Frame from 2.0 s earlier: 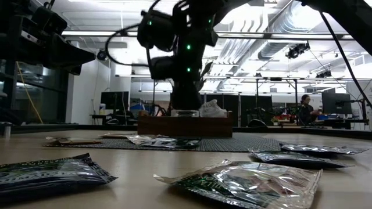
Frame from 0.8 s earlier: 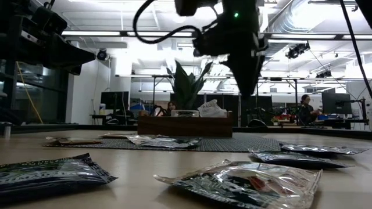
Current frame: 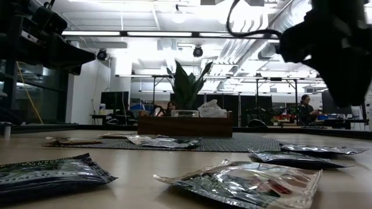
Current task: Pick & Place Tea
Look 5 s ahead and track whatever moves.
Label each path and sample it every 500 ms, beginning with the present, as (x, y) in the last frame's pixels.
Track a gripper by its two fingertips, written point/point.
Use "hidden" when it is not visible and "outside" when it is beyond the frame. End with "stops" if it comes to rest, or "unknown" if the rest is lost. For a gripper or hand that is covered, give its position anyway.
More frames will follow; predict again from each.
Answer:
dark Ahmad tea packet: (322, 150) (322, 150) (322, 150) (322, 150) (322, 150) (322, 150) (320, 151) (318, 151) (318, 151) (317, 151) (314, 148)
robot's right gripper: (346, 110)/(359, 107) (367, 139)/outside (336, 136)/(341, 139) (333, 137)/(332, 143) (346, 152)/(344, 161) (348, 150)/(344, 162) (356, 150)/(351, 163) (353, 156)/(353, 166) (354, 163)/(355, 168) (354, 165)/(355, 168) (357, 167)/(357, 168)

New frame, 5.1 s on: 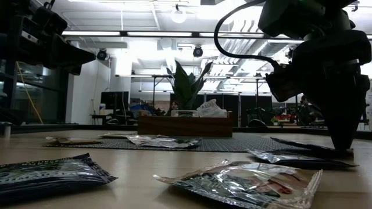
dark Ahmad tea packet: (313, 147) (321, 144) (306, 118) (293, 119) (281, 121) (266, 121) stops
dark Ahmad tea packet: (300, 159) (299, 159) (298, 160) (305, 161) (311, 163) stops
robot's left gripper: (94, 58)/(94, 58) (94, 58)/(94, 58) (94, 58)/(94, 58) (94, 58)/(94, 58) (94, 58)/(94, 58) (94, 58)/(94, 58) (94, 58)/(94, 58) (95, 47)/(95, 47) (97, 48)/(97, 48) (101, 67)/(93, 58) (114, 79)/(102, 65)
robot's right gripper: (357, 167)/(357, 167) (341, 134)/(341, 134) (312, 88)/(312, 88) (287, 89)/(287, 89) (268, 97)/(268, 97) (251, 95)/(251, 95) stops

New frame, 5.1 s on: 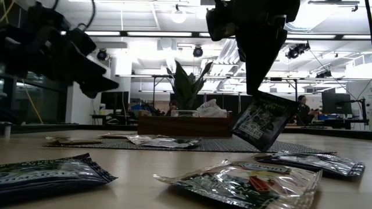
dark Ahmad tea packet: (265, 121) (266, 121) (265, 121) (264, 121) (263, 121) (261, 121) (260, 120) (260, 120) (259, 121) (249, 100) (214, 86)
robot's left gripper: (118, 85)/(106, 72) (156, 101)/(141, 89) (191, 94)/(175, 80) (221, 100)/(212, 87) (237, 89)/(229, 75) (241, 110)/(234, 98) (256, 103)/(249, 88) (251, 104)/(249, 99) (249, 103)/(249, 103) (246, 87)/(246, 87) (197, 73)/(197, 73)
robot's right gripper: (250, 95)/(250, 95) (251, 95)/(251, 95) (251, 95)/(251, 95) (250, 95)/(250, 95) (247, 94)/(247, 94) (246, 94)/(246, 94) (245, 94)/(245, 94) (244, 94)/(244, 94) (244, 93)/(244, 93) (256, 39)/(256, 46) (257, 30)/(259, 37)

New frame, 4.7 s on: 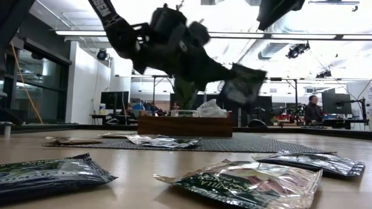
dark Ahmad tea packet: (242, 86) (195, 87) (163, 88) (159, 91) (161, 94) (162, 101) (160, 105) (158, 112) (156, 120) stops
robot's left gripper: (233, 74)/(233, 74) (177, 71)/(177, 71) (156, 83)/(156, 83) (153, 82)/(153, 82) (157, 87)/(157, 87) (157, 94)/(157, 94) (156, 99)/(156, 99) (155, 100)/(156, 99) (157, 96)/(157, 93) (156, 92)/(156, 92) (158, 80)/(158, 80)
robot's right gripper: (259, 21)/(261, 30) (255, 37)/(256, 43) (247, 33)/(250, 40) (242, 28)/(246, 37) (242, 27)/(245, 36) (242, 27)/(245, 36) (242, 27)/(245, 36) (241, 26)/(244, 35) (242, 26)/(245, 35) (244, 36)/(247, 44) (270, 77)/(271, 84)

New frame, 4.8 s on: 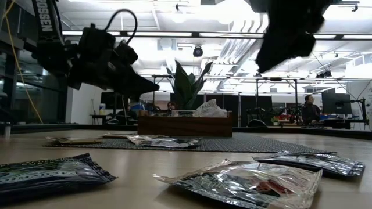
dark Ahmad tea packet: (314, 163) (314, 163) (314, 163) (314, 163) (314, 163) (314, 163) (314, 163) (317, 161) (322, 158) (329, 158) (329, 157)
robot's left gripper: (159, 87)/(159, 87) (165, 56)/(165, 55) (194, 47)/(194, 47) (261, 94)/(261, 94) (269, 117)/(269, 117) (273, 119)/(273, 119) (273, 107)/(273, 107) (283, 129)/(283, 129) (284, 159)/(284, 159) (281, 176)/(281, 176) (278, 179)/(278, 179)
robot's right gripper: (257, 64)/(259, 72) (295, 87)/(296, 95) (313, 90)/(315, 99) (319, 92)/(322, 101) (312, 91)/(315, 100) (310, 91)/(313, 99) (310, 91)/(313, 99) (309, 91)/(312, 99) (315, 76)/(319, 89) (340, 115)/(351, 130) (332, 125)/(350, 141)

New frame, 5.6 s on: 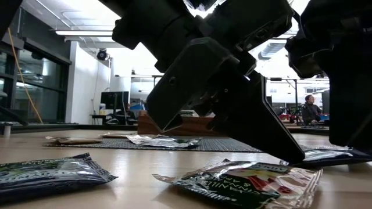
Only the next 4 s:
dark Ahmad tea packet: (328, 157) (329, 155) (325, 153) (305, 146) (274, 126) (228, 94) (195, 71) (179, 61) (171, 56)
robot's left gripper: (275, 181)/(275, 181) (274, 182)/(274, 182) (269, 178)/(269, 178) (210, 132)/(210, 132) (171, 117)/(171, 117) (148, 70)/(148, 70) (162, 63)/(157, 57) (166, 56)/(161, 46) (167, 49)/(163, 41)
robot's right gripper: (336, 154)/(354, 168) (333, 159)/(338, 162) (336, 161)/(336, 161) (327, 157)/(327, 157) (291, 118)/(291, 118) (234, 85)/(234, 85) (203, 58)/(203, 58) (185, 50)/(185, 50) (179, 47)/(179, 47)

